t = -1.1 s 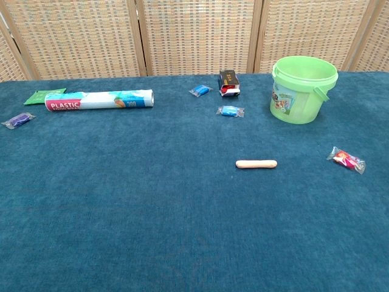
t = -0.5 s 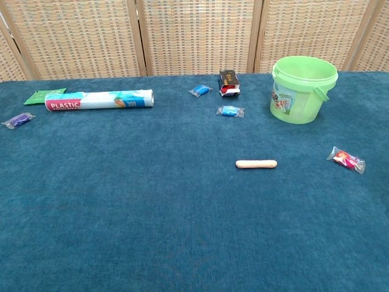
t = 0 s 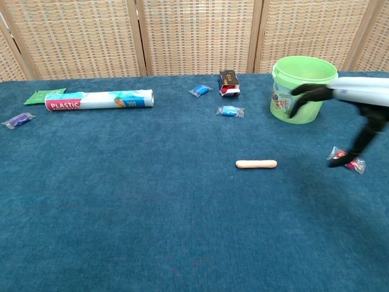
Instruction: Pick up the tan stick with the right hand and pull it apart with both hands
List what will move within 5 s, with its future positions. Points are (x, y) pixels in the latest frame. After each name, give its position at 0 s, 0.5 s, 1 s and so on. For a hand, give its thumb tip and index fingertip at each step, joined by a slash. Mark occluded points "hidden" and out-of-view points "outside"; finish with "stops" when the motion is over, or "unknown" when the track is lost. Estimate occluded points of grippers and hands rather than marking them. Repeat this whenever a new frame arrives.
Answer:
tan stick: (257, 164) (257, 164) (257, 164) (257, 164) (257, 164) (251, 157) (220, 127) (190, 113) (169, 114) (164, 118) (165, 124)
right robot hand: (329, 165)/(291, 117) (271, 154)/(258, 132) (265, 164)/(257, 151) (263, 167)/(257, 156) (262, 168)/(257, 160) (257, 160)/(254, 153) (227, 133)/(226, 125) (195, 119)/(196, 111) (173, 120)/(174, 112) (168, 124)/(169, 117) (168, 129)/(170, 122)
left robot hand: outside outside outside outside outside outside outside outside (127, 113)/(148, 78) (142, 123)/(159, 94) (155, 129)/(167, 108)

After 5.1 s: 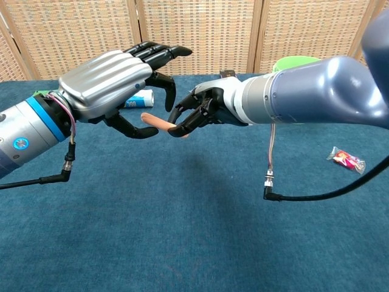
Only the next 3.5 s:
tan stick: (165, 125) (168, 124) (172, 121) (175, 118) (174, 116) (168, 107) (129, 80) (79, 53)
right robot hand: (168, 130)/(170, 123) (172, 129)/(174, 123) (176, 127)/(178, 121) (178, 126)/(180, 120) (182, 124)/(185, 118) (193, 120)/(195, 114) (212, 118)/(213, 112) (227, 119)/(228, 113)
left robot hand: (157, 130)/(168, 111) (164, 133)/(173, 116) (167, 129)/(172, 116) (169, 121)/(173, 114) (166, 116)/(168, 110) (148, 101)/(150, 95) (103, 70)/(106, 65) (66, 44)/(69, 38)

